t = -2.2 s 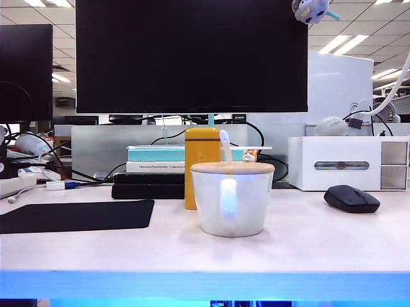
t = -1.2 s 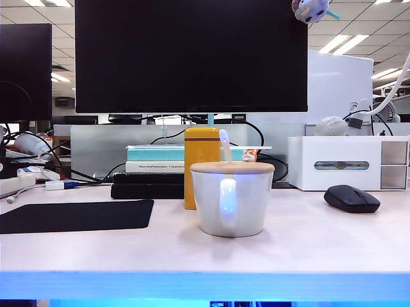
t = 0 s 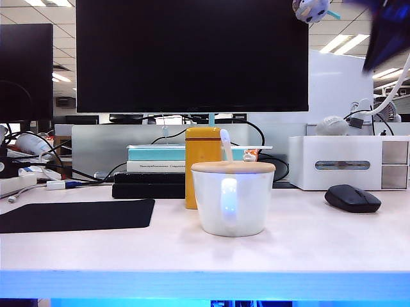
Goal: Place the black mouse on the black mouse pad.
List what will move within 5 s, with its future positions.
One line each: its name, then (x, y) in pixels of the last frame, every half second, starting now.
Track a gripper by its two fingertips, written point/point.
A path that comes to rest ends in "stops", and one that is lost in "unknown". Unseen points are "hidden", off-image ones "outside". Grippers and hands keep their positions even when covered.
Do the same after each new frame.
black computer mouse: (352, 199) (352, 199) (352, 199) (352, 199) (352, 199) (352, 199) (352, 199) (353, 199) (358, 200) (321, 129) (264, 45)
robot's right gripper: (361, 74)/(364, 75) (329, 129)/(339, 132) (326, 168)/(372, 169) (323, 192)/(369, 193) (320, 204)/(365, 204) (322, 206)/(367, 205) (326, 207)/(372, 207) (328, 207)/(371, 207) (335, 207)/(370, 206) (322, 136)/(356, 140) (243, 44)/(272, 55)

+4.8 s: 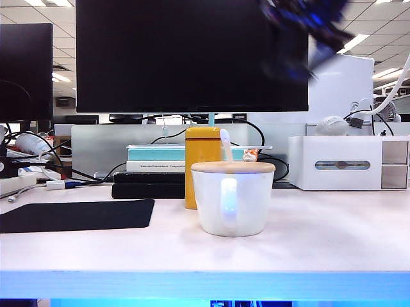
black computer mouse: (288, 67) (216, 24) (145, 49) (99, 115) (91, 173) (77, 196) (76, 201) stops
robot's right gripper: (268, 72)/(298, 81) (197, 4)/(227, 21) (113, 38)/(147, 57) (68, 116)/(105, 126) (68, 181)/(106, 186) (46, 200)/(87, 204) (36, 166)/(89, 172) (109, 31)/(112, 31) outside outside outside

